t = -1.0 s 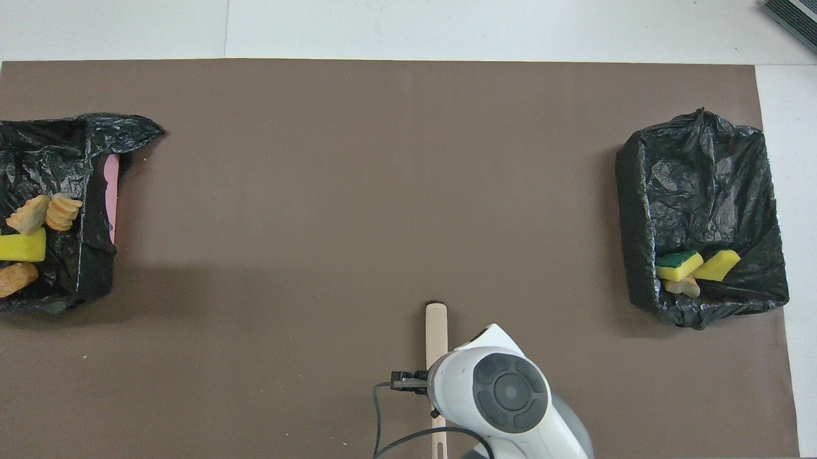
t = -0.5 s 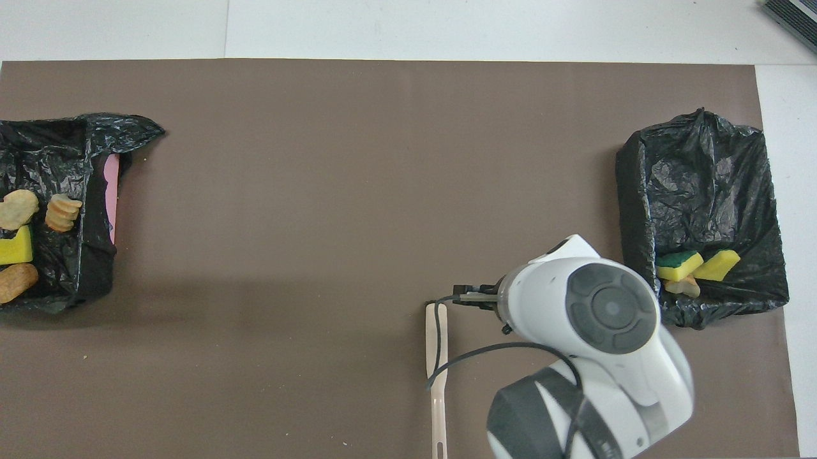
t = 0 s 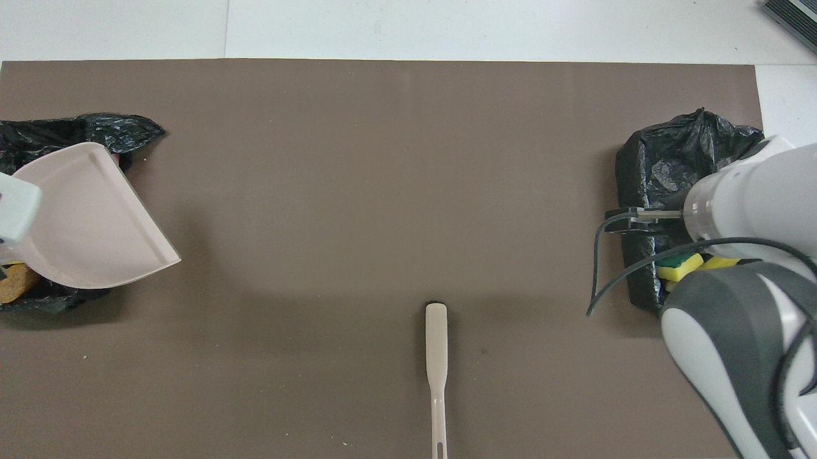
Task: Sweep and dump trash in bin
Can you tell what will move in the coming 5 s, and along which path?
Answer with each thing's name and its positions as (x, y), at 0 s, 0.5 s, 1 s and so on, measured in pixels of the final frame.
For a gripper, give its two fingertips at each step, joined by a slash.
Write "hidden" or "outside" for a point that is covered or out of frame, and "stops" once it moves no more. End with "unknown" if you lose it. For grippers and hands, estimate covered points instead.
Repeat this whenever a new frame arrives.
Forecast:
pale pink dustpan: (79, 224) (213, 222) (330, 213) (389, 196) (427, 183) (423, 175) stops
robot's left gripper: outside (169, 273)/(150, 263) (337, 259)/(320, 257) (400, 231)/(383, 231) (441, 218)/(425, 220) (433, 210)/(417, 212) (432, 210)/(410, 212) (398, 192)/(348, 199) (262, 181)/(197, 181) (109, 225)/(30, 220) (61, 235)/outside
robot's right gripper: (682, 225)/(618, 222) (802, 235)/(725, 227) outside/(758, 238) stops

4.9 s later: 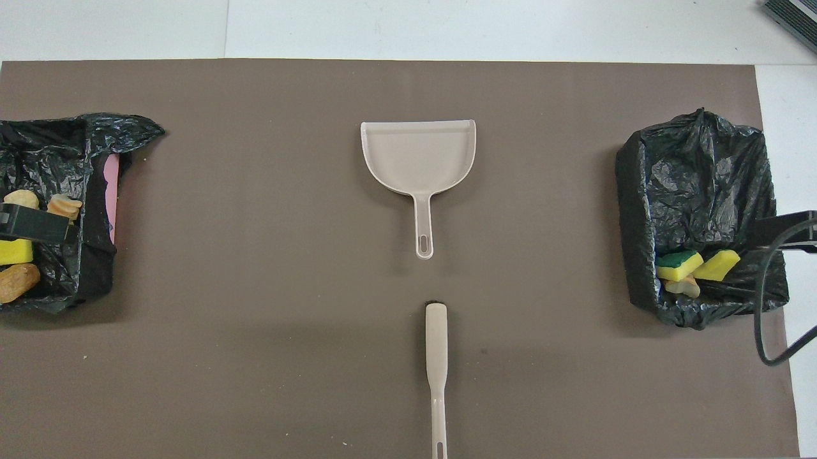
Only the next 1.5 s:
robot's left gripper: (66, 234)/outside (46, 241)/outside (53, 240)/outside (77, 242)/outside

